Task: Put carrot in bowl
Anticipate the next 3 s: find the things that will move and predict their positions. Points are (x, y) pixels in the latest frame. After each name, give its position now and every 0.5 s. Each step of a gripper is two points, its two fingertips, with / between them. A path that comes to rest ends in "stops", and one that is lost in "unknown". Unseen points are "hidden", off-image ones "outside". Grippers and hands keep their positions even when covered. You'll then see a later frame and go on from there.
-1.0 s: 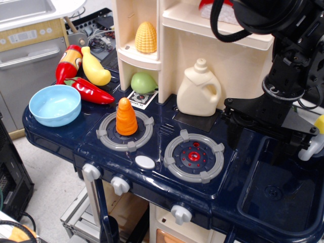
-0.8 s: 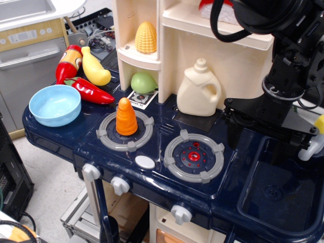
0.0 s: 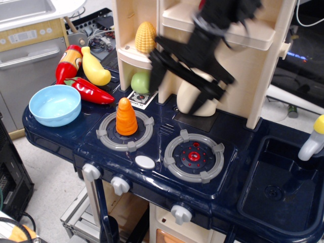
orange toy carrot: (126, 118) (126, 118) (126, 118) (126, 118) (114, 104) (84, 89) (54, 74)
black robot gripper: (152, 92)/(191, 113) (122, 82)/(154, 106) (106, 90)/(136, 110) (113, 111)/(134, 125) (103, 98)/(120, 111) (73, 84)/(88, 97) (44, 70)/(56, 83)

